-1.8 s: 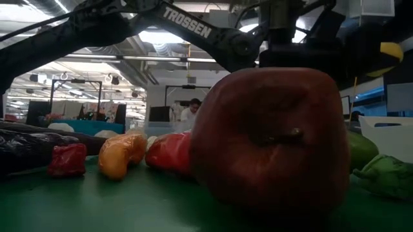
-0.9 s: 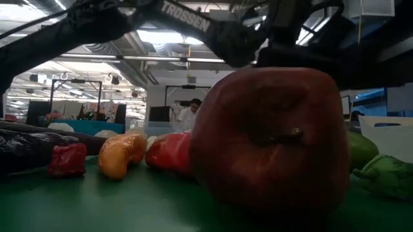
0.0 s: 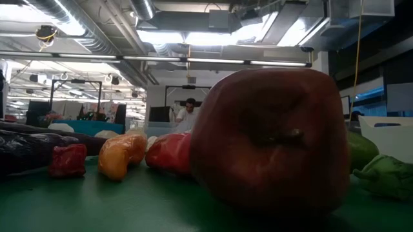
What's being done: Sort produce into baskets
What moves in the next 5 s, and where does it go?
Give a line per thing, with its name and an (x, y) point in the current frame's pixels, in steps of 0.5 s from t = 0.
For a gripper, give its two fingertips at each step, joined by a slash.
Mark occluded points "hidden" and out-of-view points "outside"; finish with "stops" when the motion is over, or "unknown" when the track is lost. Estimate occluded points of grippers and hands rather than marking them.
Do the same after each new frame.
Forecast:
robot's left gripper: outside (152, 8)/outside (162, 14)/outside (158, 33)/(165, 17) (159, 38)/(158, 19) (153, 52)/(149, 31) (152, 52)/(148, 31) (152, 54)/(148, 33) (151, 56)/(147, 36) (153, 66)/(150, 49) (153, 67)/(151, 49)
robot's right gripper: outside outside outside outside outside/(298, 3) (236, 46)/(245, 57) (266, 50)/(272, 69) (260, 90)/(268, 102) (256, 130)/(266, 136) (243, 137)/(253, 139) (251, 124)/(257, 126)

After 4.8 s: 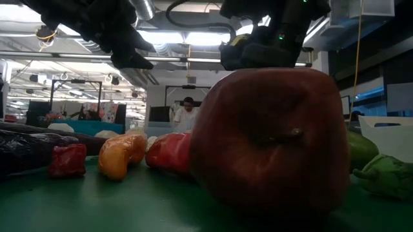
robot's right gripper: (246, 135)/(253, 136) (263, 113)/(269, 114) (289, 98)/(303, 97) (306, 112)/(325, 109) (307, 115)/(325, 111) (306, 115)/(325, 111) (309, 114)/(326, 109) (306, 115)/(326, 111) (310, 120)/(330, 116) (270, 88)/(290, 102) outside/(249, 40)

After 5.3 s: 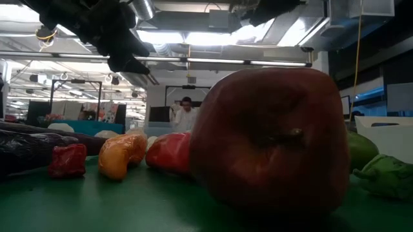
red apple: (270, 140) (270, 140) (270, 140) (270, 140) (270, 140) (271, 136) (272, 129) (272, 122) (242, 33) (249, 20) (269, 39)
robot's right gripper: outside/(253, 30) outside outside outside/(221, 6) (337, 49)/(211, 58) (359, 124)/(214, 114) (337, 157)/(221, 139) (323, 146)/(253, 137) (251, 11)/(225, 23) (250, 14)/(247, 20) (268, 40)/(273, 42)

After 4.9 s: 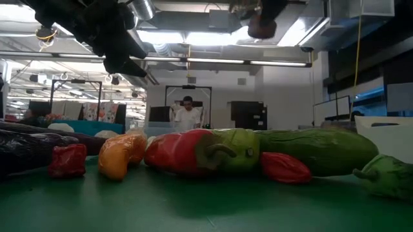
red apple: (262, 27) (287, 74) (316, 118) (316, 124) hidden hidden hidden hidden hidden hidden hidden
robot's left gripper: (146, 75)/(145, 58) (145, 77)/(144, 60) (145, 77)/(145, 61) (144, 77)/(145, 61) (144, 78)/(145, 63) (119, 110)/(117, 109) (82, 104)/(99, 112) (52, 110)/(73, 123) (50, 120)/(70, 133) (44, 132)/(60, 143) (53, 135)/(64, 142)
robot's right gripper: (263, 30)/(266, 32) (286, 77)/(293, 77) (313, 122)/(321, 120) (309, 124)/(322, 122) (302, 117)/(318, 119) (285, 56)/(294, 71) (289, 10)/(287, 31) (293, 7)/(288, 26) (299, 29)/(294, 45) (293, 26)/(289, 43) (293, 26)/(289, 43)

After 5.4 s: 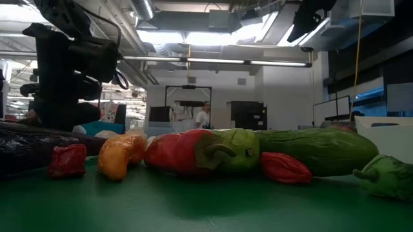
white garlic bulb: (75, 134) (78, 134) (72, 133) (70, 133) (72, 134) (77, 135) (90, 131) (129, 106) (152, 92) (148, 109) (141, 135)
robot's left gripper: (56, 136)/(64, 141) (63, 129)/(72, 140) (70, 122)/(78, 133) (78, 125)/(87, 136) (69, 132)/(76, 142) (60, 138)/(65, 144) (71, 139)/(74, 142) (124, 109)/(128, 110) (143, 101)/(147, 102) (147, 100)/(155, 100) (147, 89)/(151, 83)

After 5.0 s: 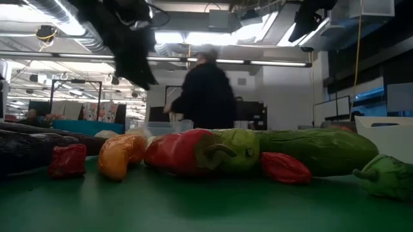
white garlic bulb: hidden hidden hidden hidden hidden hidden (144, 90) (141, 98) (144, 108) (142, 128) hidden
robot's left gripper: (147, 89)/(151, 83) (85, 107)/(84, 107) (51, 124)/(48, 125) (42, 139)/(37, 140) (35, 144)/(32, 145) (81, 122)/(83, 121) (136, 95)/(142, 94) (137, 100)/(143, 99) (143, 112)/(149, 112) (137, 114)/(145, 114) (150, 114)/(155, 113)

